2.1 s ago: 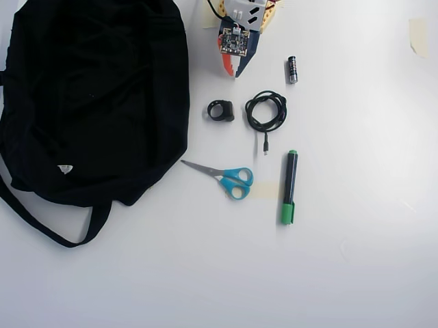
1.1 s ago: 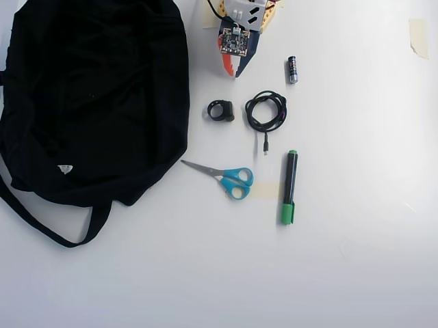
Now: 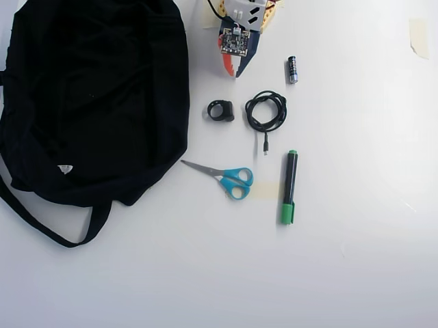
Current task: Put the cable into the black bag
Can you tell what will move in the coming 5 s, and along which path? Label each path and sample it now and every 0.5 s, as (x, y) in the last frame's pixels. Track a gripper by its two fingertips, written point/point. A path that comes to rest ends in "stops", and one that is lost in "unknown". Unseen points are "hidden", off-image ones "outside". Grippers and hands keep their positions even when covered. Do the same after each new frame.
orange and blue gripper: (232, 76)/(236, 77) (235, 83)/(241, 84) (252, 102)/(257, 102) (274, 121)/(281, 122) (277, 152)/(286, 153) (279, 170)/(288, 172) (270, 154)/(277, 155) (265, 135)/(271, 136) (268, 113)/(274, 112) (273, 96)/(278, 94) (275, 89)/(280, 87)

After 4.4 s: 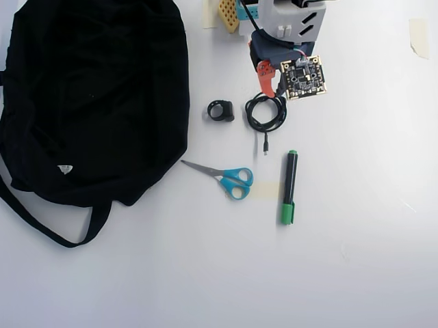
orange and blue gripper: (272, 97)/(277, 96) (275, 91)/(280, 88) (277, 84)/(282, 81) (273, 86)/(280, 82) (247, 110)/(279, 86) (241, 122)/(277, 94) (242, 132)/(276, 102) (242, 133)/(276, 101) (239, 136)/(275, 102) (236, 138)/(275, 103) (233, 139)/(274, 104)

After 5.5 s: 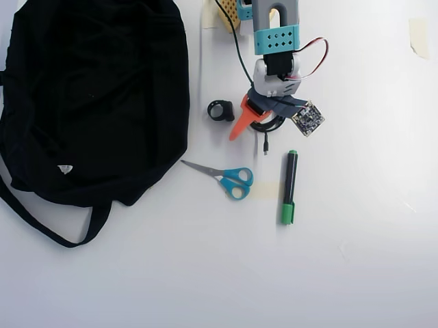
coiled black cable: (266, 115) (266, 115) (269, 113) (275, 108) (279, 106) (282, 107) (293, 101) (286, 97) (244, 94) (202, 92) (164, 85)
orange and blue gripper: (231, 140)/(273, 105) (239, 133)/(273, 105) (250, 124)/(273, 105) (263, 114)/(273, 105) (269, 109)/(274, 105) (271, 109)/(276, 105) (281, 102)/(286, 98) (271, 92)/(277, 91) (231, 86)/(236, 88) (191, 81)/(196, 85) (149, 60)/(159, 70)

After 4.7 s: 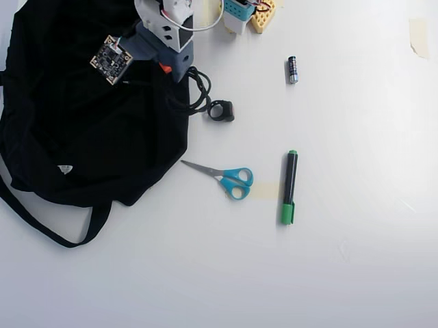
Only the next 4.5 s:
coiled black cable: (185, 91) (151, 81) (116, 70) (109, 68) stops
orange and blue gripper: (175, 79)/(179, 84) (132, 47)/(145, 61) (89, 15)/(111, 37) (132, 23)/(150, 40) (196, 41)/(208, 49) (248, 57)/(254, 59) (251, 67)/(256, 68) (253, 77)/(258, 77) stops

